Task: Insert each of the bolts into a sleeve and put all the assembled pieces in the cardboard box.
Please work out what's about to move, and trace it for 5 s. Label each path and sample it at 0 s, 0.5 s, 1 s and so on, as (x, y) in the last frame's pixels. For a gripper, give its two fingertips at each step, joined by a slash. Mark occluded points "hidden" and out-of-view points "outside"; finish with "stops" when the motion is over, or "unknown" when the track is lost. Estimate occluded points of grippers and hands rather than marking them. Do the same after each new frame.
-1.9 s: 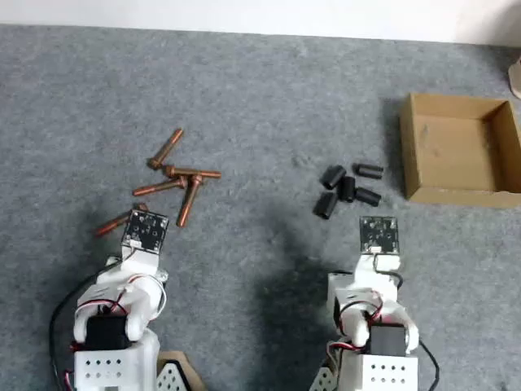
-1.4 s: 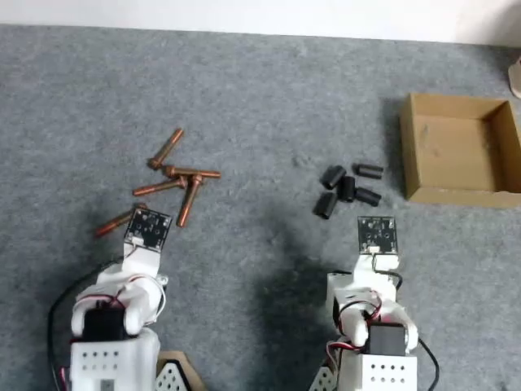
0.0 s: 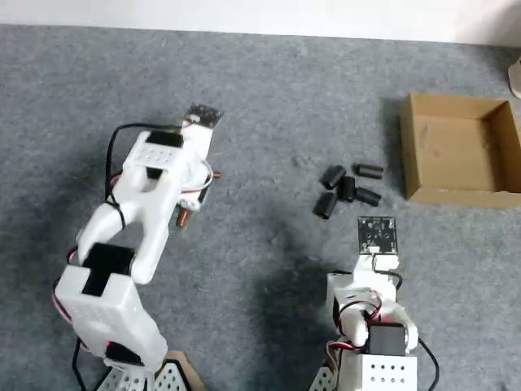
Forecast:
left gripper: (176, 195)/(200, 203) (177, 192)/(201, 200) (179, 191)/(195, 195) (182, 191)/(192, 193) (182, 191)/(191, 191) stops
right gripper: (341, 275)/(348, 275) (341, 275)/(348, 275) (341, 275)/(348, 275) (337, 268)/(344, 268) (378, 222)/(385, 221) (363, 235)/(370, 235) (342, 245)/(360, 244) (336, 234)/(356, 234) (330, 222)/(352, 224) (325, 210)/(348, 213) (326, 204)/(348, 209)

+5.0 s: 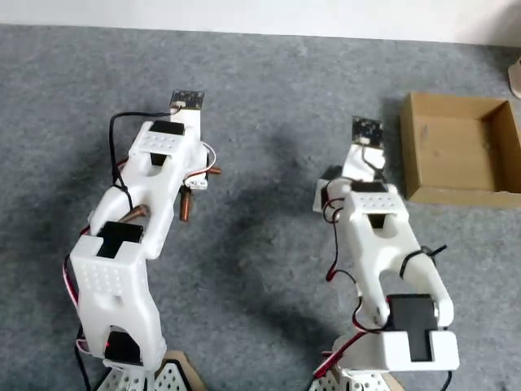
copper bolt: (186, 195) (186, 195) (186, 195) (186, 195) (186, 195) (190, 194) (194, 193) (197, 192) (200, 187) (206, 179) (213, 155)
black sleeve: hidden (326, 205) (326, 205) (326, 204) (329, 201) hidden (325, 199) (315, 204) (303, 203) (295, 196) (287, 198)
left gripper: (181, 188)/(191, 189) (181, 188)/(191, 189) (181, 188)/(191, 189) (181, 188)/(191, 189) (181, 188)/(191, 189) (185, 187)/(195, 188) (189, 186)/(199, 186) (191, 184)/(202, 183) (196, 179)/(206, 179) (203, 172)/(213, 174) (210, 150)/(220, 150)
right gripper: (326, 204)/(348, 209) (325, 200)/(344, 209) (322, 201)/(342, 208) (321, 201)/(340, 207) (321, 198)/(337, 204) (323, 201)/(339, 204) (320, 200)/(336, 200) (307, 205)/(324, 203) (295, 204)/(312, 201) (287, 197)/(303, 194) (279, 199)/(295, 195)

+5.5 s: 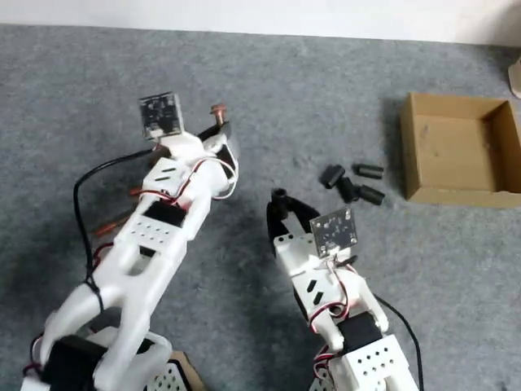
copper bolt: (221, 127) (218, 127) (215, 126) (209, 123) (241, 144) (244, 140) (246, 138) (249, 146) (257, 160) (275, 177) (290, 177)
black sleeve: (280, 203) (260, 205) (239, 208) (258, 197) (259, 196) (254, 202) (252, 204) (255, 203) (266, 195) (276, 192) (290, 186)
left gripper: (217, 125)/(227, 122) (214, 125)/(224, 121) (211, 124)/(221, 120) (206, 123)/(217, 120) (237, 143)/(248, 143) (239, 138)/(251, 138) (241, 137)/(253, 137) (244, 146)/(256, 146) (253, 160)/(266, 160) (261, 175)/(295, 183) (246, 174)/(296, 182)
right gripper: (272, 203)/(288, 198) (251, 206)/(267, 199) (230, 209)/(246, 200) (248, 198)/(265, 190) (249, 197)/(266, 189) (244, 202)/(260, 193) (242, 204)/(258, 195) (245, 202)/(262, 194) (256, 193)/(273, 186) (268, 188)/(285, 181) (282, 183)/(300, 178)

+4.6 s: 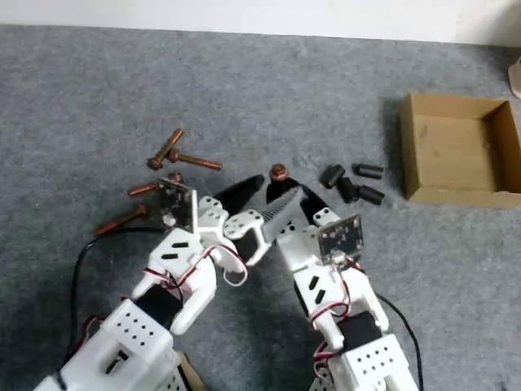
copper bolt: (278, 181) (293, 176) (318, 185) (344, 194) (364, 186) (394, 144) (415, 139) (432, 134) hidden hidden hidden
black sleeve: (278, 191) (293, 185) (317, 193) (341, 201) (363, 194) (393, 151) (414, 144) (431, 139) hidden hidden hidden
left gripper: (262, 178)/(302, 188) (242, 173)/(294, 181) (239, 174)/(286, 177) (237, 176)/(278, 173) (238, 178)/(279, 177) (237, 178)/(278, 177) (237, 178)/(278, 177) (237, 178)/(278, 177) (236, 177)/(278, 176) (236, 177)/(278, 175) (233, 176)/(274, 173)
right gripper: (269, 187)/(287, 181) (285, 182)/(304, 177) (309, 191)/(327, 188) (334, 200)/(351, 200) (355, 191)/(372, 191) (386, 149)/(402, 151) (407, 143)/(423, 145) (424, 138)/(440, 142) (422, 142)/(442, 147) (420, 146)/(444, 152) (394, 111)/(417, 120)

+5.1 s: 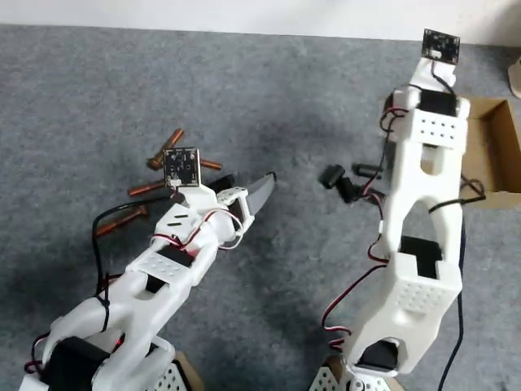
black sleeve: (347, 190) (347, 190) (347, 190) hidden (348, 201) hidden hidden hidden hidden hidden hidden
left gripper: (232, 176)/(273, 173) (226, 172)/(268, 168) (221, 169)/(264, 164) (221, 169)/(264, 164) (216, 167)/(253, 163) (187, 157)/(204, 154) (158, 144)/(173, 135) (149, 150)/(170, 152) (145, 163)/(166, 176) (144, 171)/(162, 191) (144, 173)/(162, 195)
right gripper: (388, 104)/(412, 113) (352, 134)/(376, 143) (323, 159)/(346, 169) (324, 167)/(344, 177) (324, 171)/(341, 180) (324, 171)/(339, 178) stops

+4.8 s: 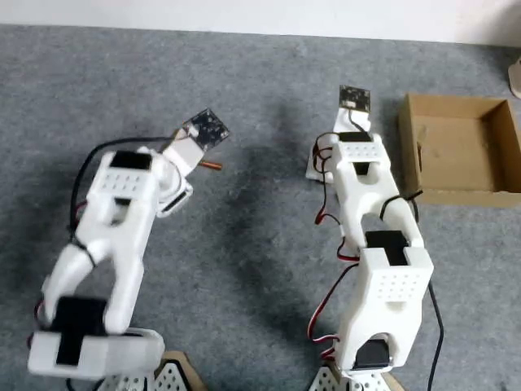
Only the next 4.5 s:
copper bolt: hidden (156, 186) (156, 186) (156, 186) (157, 185) (158, 184) (160, 183) (162, 182) (160, 181) (161, 196)
black sleeve: hidden hidden hidden hidden hidden (309, 185) (309, 184) (309, 181) (307, 176) (278, 187)
left gripper: (144, 173)/(163, 195) (145, 171)/(162, 195) (148, 169)/(165, 193) (153, 170)/(167, 190) (156, 171)/(168, 186) (158, 172)/(168, 181) (159, 173)/(169, 178) (160, 173)/(169, 176) (156, 172)/(165, 174) (157, 188)/(166, 188)
right gripper: (323, 172)/(339, 175) (322, 172)/(337, 174) (322, 172)/(337, 174) (321, 172)/(337, 174) (317, 175)/(332, 176) (306, 183)/(322, 182) (302, 184)/(317, 184) (302, 182)/(317, 181) (299, 179)/(316, 178) (269, 192)/(287, 189)

